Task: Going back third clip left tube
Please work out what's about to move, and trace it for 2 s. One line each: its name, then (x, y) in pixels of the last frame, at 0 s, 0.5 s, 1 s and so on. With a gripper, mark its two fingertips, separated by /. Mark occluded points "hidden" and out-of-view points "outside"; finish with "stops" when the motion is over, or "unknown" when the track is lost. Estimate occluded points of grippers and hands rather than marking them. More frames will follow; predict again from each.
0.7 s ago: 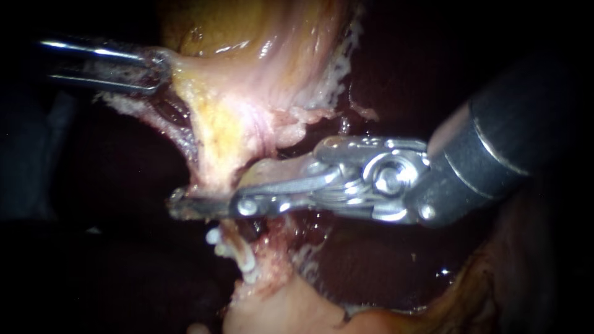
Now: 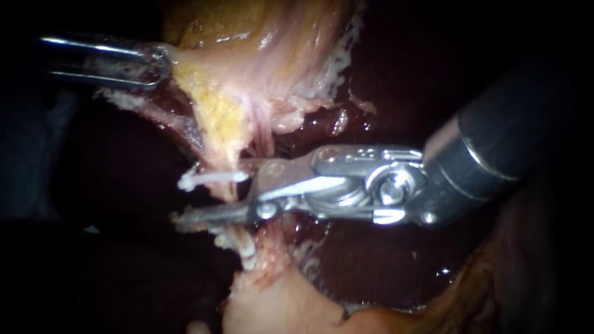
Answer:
white surgical clip: (213, 178) (207, 172) (219, 172) (231, 172) (241, 173)
gallbladder with tubes: (249, 78) (247, 76) (255, 77) (263, 77) (269, 78)
left gripper: (171, 56)/(165, 79) (167, 54)/(162, 78) (186, 60)/(181, 84) (204, 67)/(200, 90) (219, 72)/(214, 95)
right gripper: (192, 170)/(174, 220) (297, 167)/(291, 230) (326, 166)/(323, 230) (355, 164)/(354, 229) (379, 163)/(379, 229)

